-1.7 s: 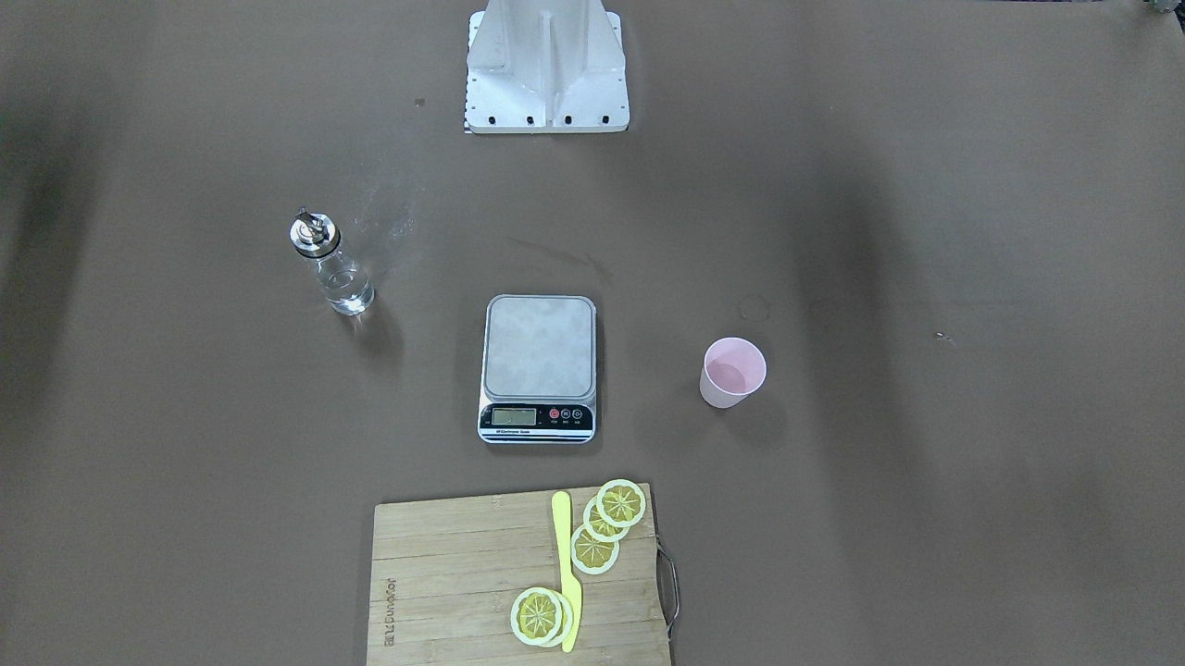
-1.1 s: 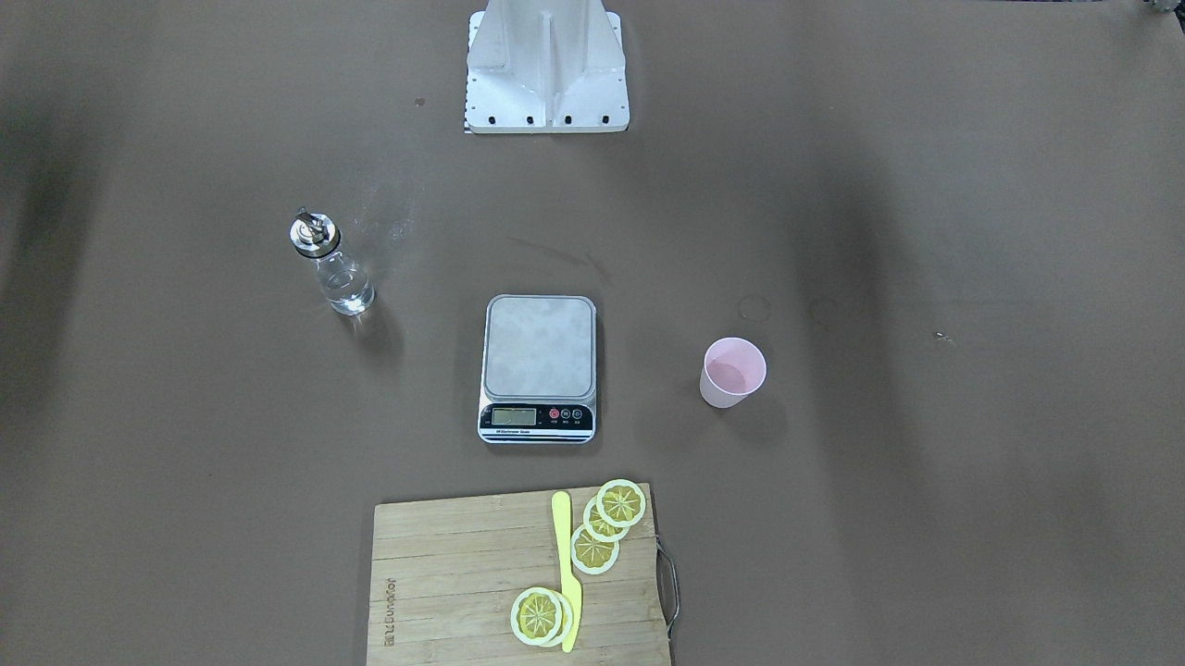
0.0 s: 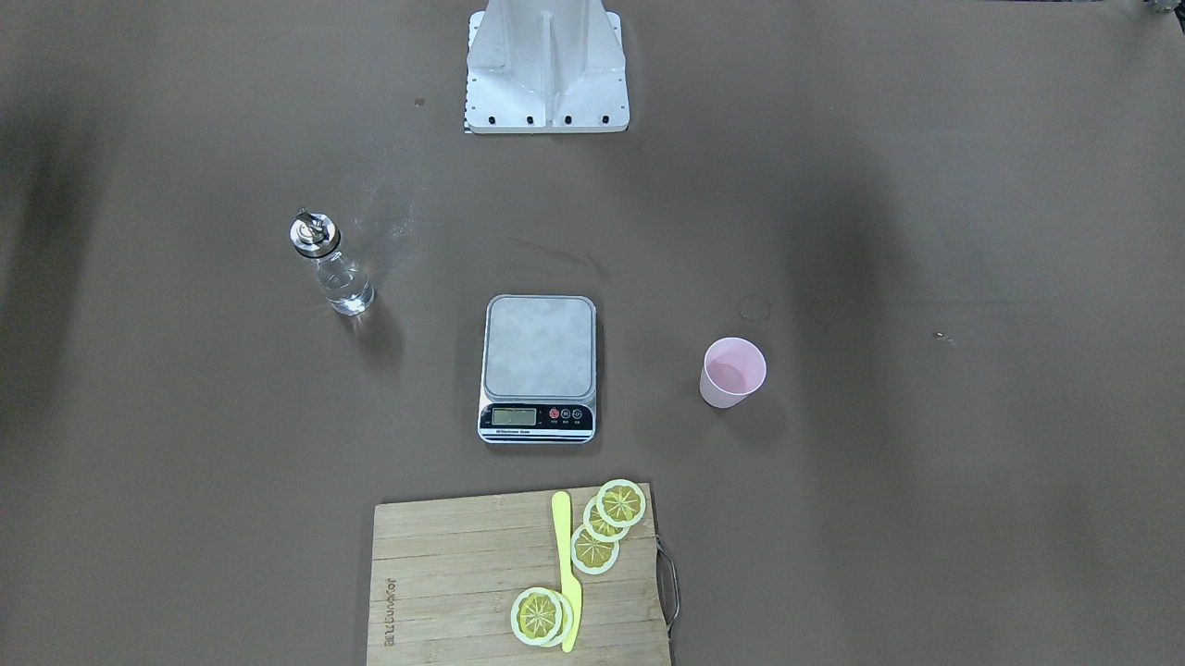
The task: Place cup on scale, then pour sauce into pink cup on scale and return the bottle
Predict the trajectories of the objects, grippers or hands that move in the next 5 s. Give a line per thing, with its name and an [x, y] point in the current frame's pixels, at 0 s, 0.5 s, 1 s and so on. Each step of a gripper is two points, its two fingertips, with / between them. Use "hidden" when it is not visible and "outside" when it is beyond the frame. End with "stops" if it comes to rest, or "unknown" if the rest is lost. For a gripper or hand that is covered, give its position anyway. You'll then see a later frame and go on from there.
robot's left gripper: outside outside outside outside outside [1120, 317]/[1044, 318] [883, 317]/[811, 316] [845, 342]/[775, 340] [824, 365]/[756, 365] [804, 377]/[745, 377] [774, 373]/[750, 373]

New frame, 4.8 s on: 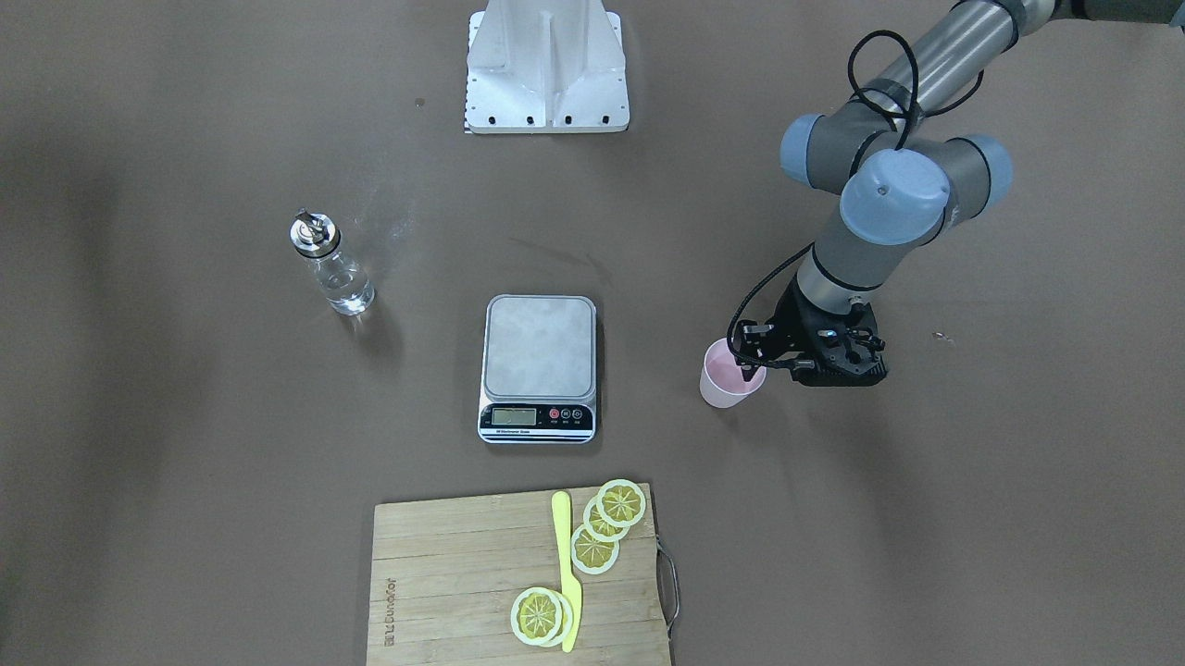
pink plastic cup: [731, 372] [718, 370] [705, 367] [669, 356] [608, 334] [571, 331] [539, 334] [526, 335] stops
robot's left gripper: [794, 375]/[745, 375] [757, 367]/[755, 367] [762, 369]/[760, 369] [687, 343]/[685, 344] [616, 318]/[614, 319] [566, 318]/[564, 319] [555, 321]/[552, 322] [584, 321]/[535, 335] [631, 295]/[561, 312] [663, 285]/[591, 300] [668, 286]/[598, 302]
robot's right gripper: outside outside outside [3, 208]/outside [113, 179]/[22, 210] [145, 163]/[57, 195] [151, 159]/[62, 192] [159, 159]/[70, 194] [188, 168]/[98, 200] [233, 138]/[153, 170] [287, 134]/[212, 161]

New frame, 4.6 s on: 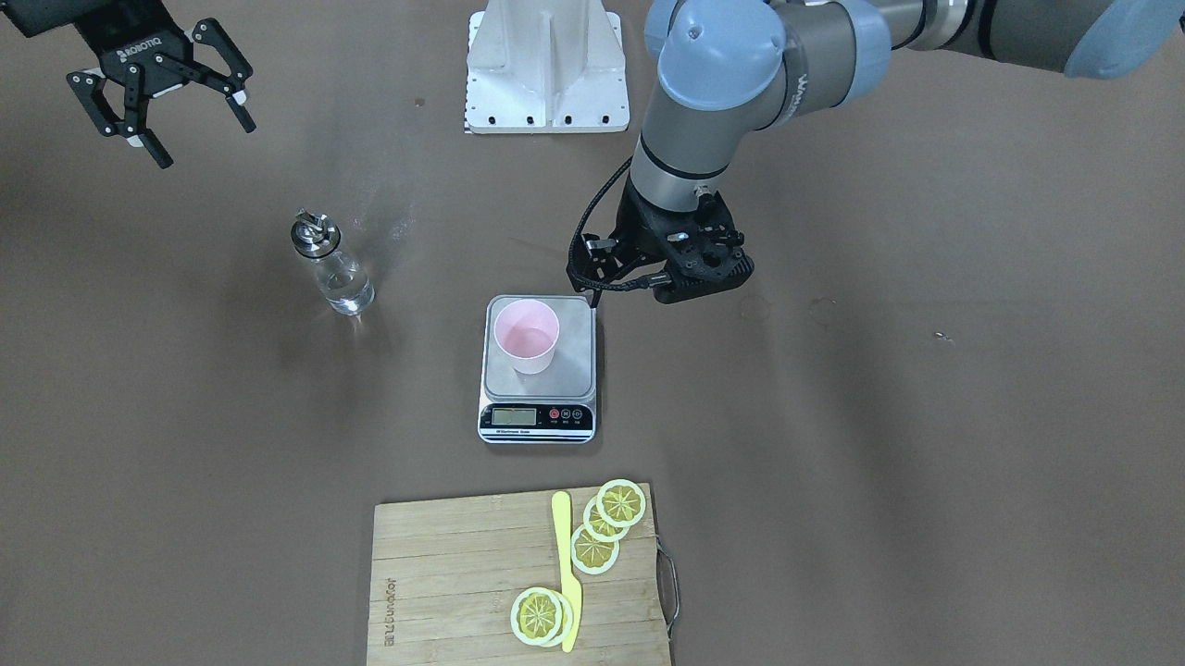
robot's left gripper: [664, 285]/[593, 300] [670, 287]/[599, 302] [677, 289]/[607, 306] [679, 291]/[610, 308] [682, 294]/[613, 311] [686, 299]/[617, 314] [686, 299]/[617, 315] [686, 300]/[618, 316] [689, 301]/[621, 317] [706, 310]/[637, 325] [713, 314]/[643, 329]
robot's right gripper: [247, 134]/[170, 165] [295, 137]/[220, 162] [320, 155]/[249, 175] [331, 181]/[265, 202] [358, 190]/[294, 212] [355, 206]/[292, 225] [351, 224]/[286, 242] [351, 237]/[285, 254] [356, 246]/[290, 263] [364, 267]/[302, 285] [364, 273]/[304, 294]

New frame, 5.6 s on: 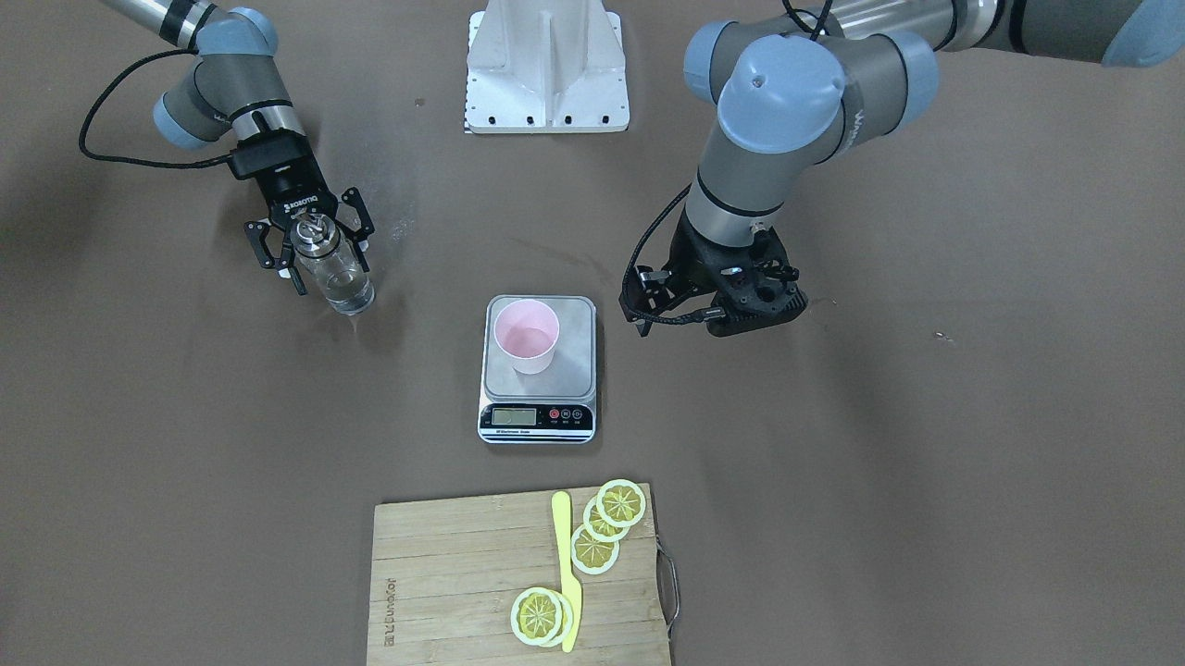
clear glass bottle with metal spout: [333, 265] [324, 248] [323, 242] [337, 257] [349, 275] [355, 300] [362, 324] [371, 347] [380, 354] stops
robot's left gripper: [714, 314]/[644, 329] [715, 315]/[645, 330] [743, 328]/[672, 343] [801, 348]/[727, 362] [921, 369]/[842, 374] [1058, 368]/[972, 360] [1092, 359]/[1007, 351] [1094, 359]/[1010, 352] [1095, 362]/[1012, 355] stops
robot's right gripper: [363, 274]/[308, 293] [359, 262]/[313, 279] [352, 250]/[301, 267] [353, 273]/[298, 287] [371, 295]/[319, 304] [358, 320]/[312, 327] [374, 338]/[336, 343] [383, 364]/[354, 367] [373, 371]/[358, 372] [387, 375]/[376, 376] [385, 375]/[381, 377]

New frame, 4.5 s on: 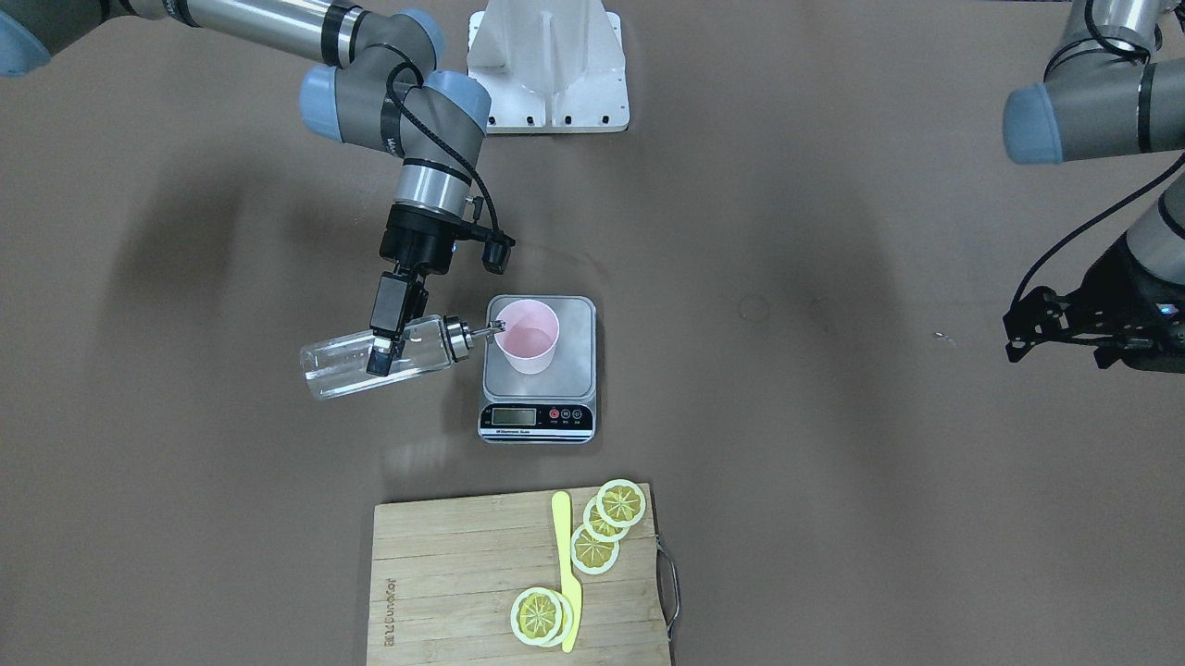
clear glass bottle with metal spout: [387, 355] [388, 355] [388, 355] [378, 353] [356, 348] [335, 344] [278, 343] [225, 349] [215, 364] [214, 377] [216, 382]
robot's right gripper: [387, 374]/[376, 376] [385, 375]/[381, 377] [384, 374]/[383, 375] [390, 374]/[381, 374] [399, 373]/[370, 375] [357, 361]/[308, 369] [288, 357]/[225, 368] [263, 364]/[203, 379] [251, 382]/[193, 396] [250, 390]/[195, 403] [252, 394]/[197, 407]

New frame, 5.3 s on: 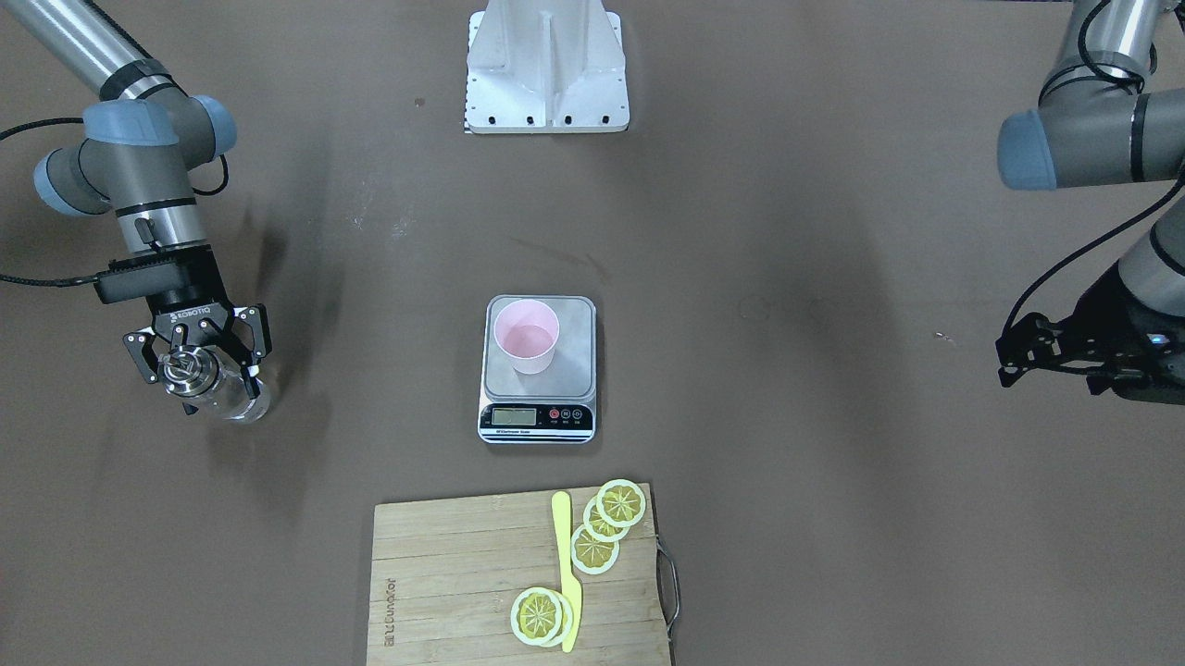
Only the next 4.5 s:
robot's left gripper: [1088, 388]/[1006, 380] [1087, 391]/[1005, 383] [1087, 392]/[1005, 384] [1087, 395]/[1005, 387] [1087, 397]/[1005, 389] [1087, 398]/[1005, 390] [1087, 398]/[1005, 390] [1076, 404]/[992, 395] [1076, 404]/[992, 395] outside/[1159, 385]
robot's right gripper: [251, 396]/[197, 409] [250, 399]/[196, 412] [253, 402]/[199, 414] [259, 403]/[206, 416] [268, 396]/[198, 413] [253, 369]/[175, 387] [227, 310]/[149, 332] [172, 253]/[92, 280] outside outside

